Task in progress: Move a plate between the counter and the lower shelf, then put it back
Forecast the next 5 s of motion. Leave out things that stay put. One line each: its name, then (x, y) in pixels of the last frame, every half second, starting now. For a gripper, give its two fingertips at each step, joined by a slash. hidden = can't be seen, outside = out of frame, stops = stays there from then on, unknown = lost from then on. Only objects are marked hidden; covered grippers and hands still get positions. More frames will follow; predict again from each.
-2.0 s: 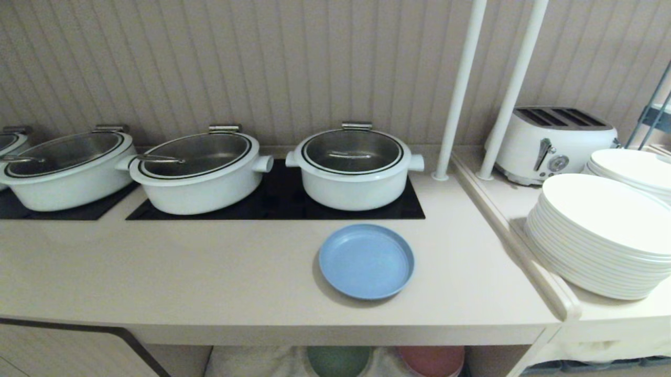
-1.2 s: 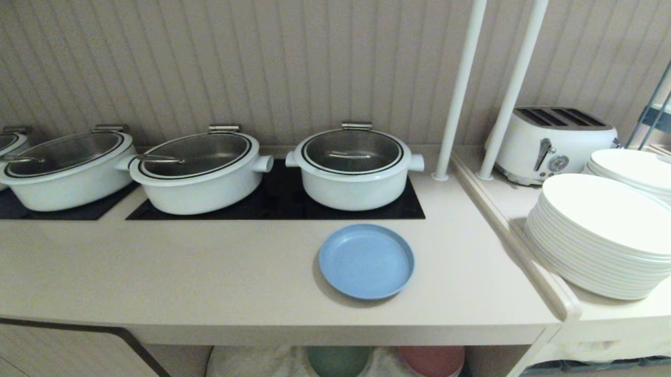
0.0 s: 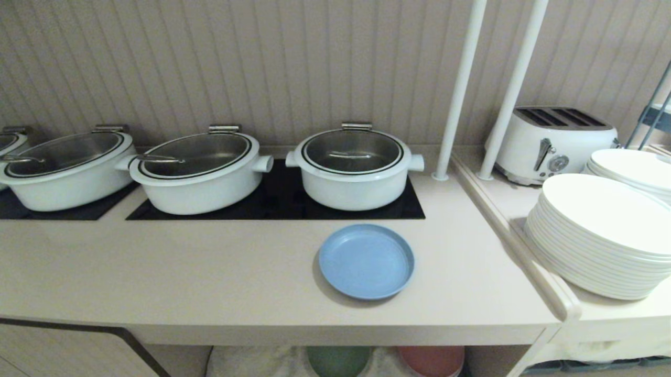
robot's right gripper: outside outside outside (661, 317)/(664, 316) (626, 267)/(628, 266) (591, 261)/(592, 260) (551, 277)/(552, 276) (485, 275)/(486, 274) (435, 263)/(436, 263) (423, 262)/(425, 261) (408, 263)/(431, 258)

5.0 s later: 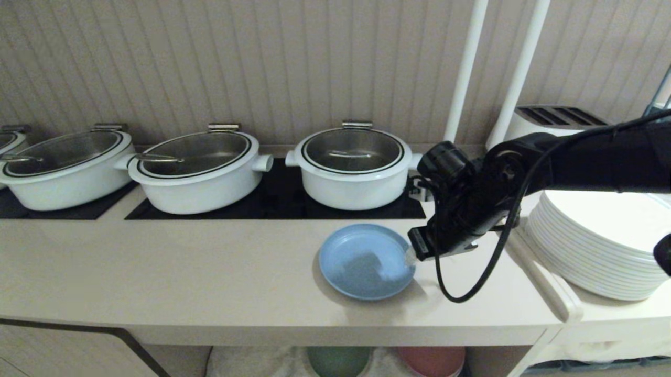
robot's right gripper: (408, 263)/(431, 258) (406, 262)/(441, 253) (396, 262)/(436, 254) (388, 263)/(429, 258) (384, 262)/(426, 258) (388, 260)/(430, 257) (392, 258)/(434, 257) (390, 260)/(432, 258) (396, 261)/(422, 260) (407, 260)/(410, 260) (408, 260)/(410, 260)

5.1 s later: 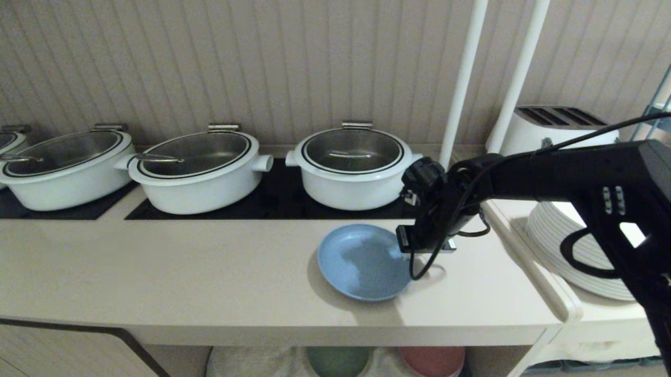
blue plate: (365, 263) (368, 267) (372, 267) (388, 273) (409, 272) (433, 276) (461, 289) (485, 312) (510, 337) (526, 358) (534, 369)
robot's right gripper: (408, 260)/(411, 260) (412, 258)/(414, 258) (418, 257)/(420, 257) (434, 259)/(437, 259) (457, 260)/(460, 261) (485, 267)/(488, 267) (517, 279)/(520, 280) (545, 303)/(548, 304) (580, 342)/(584, 343) outside outside

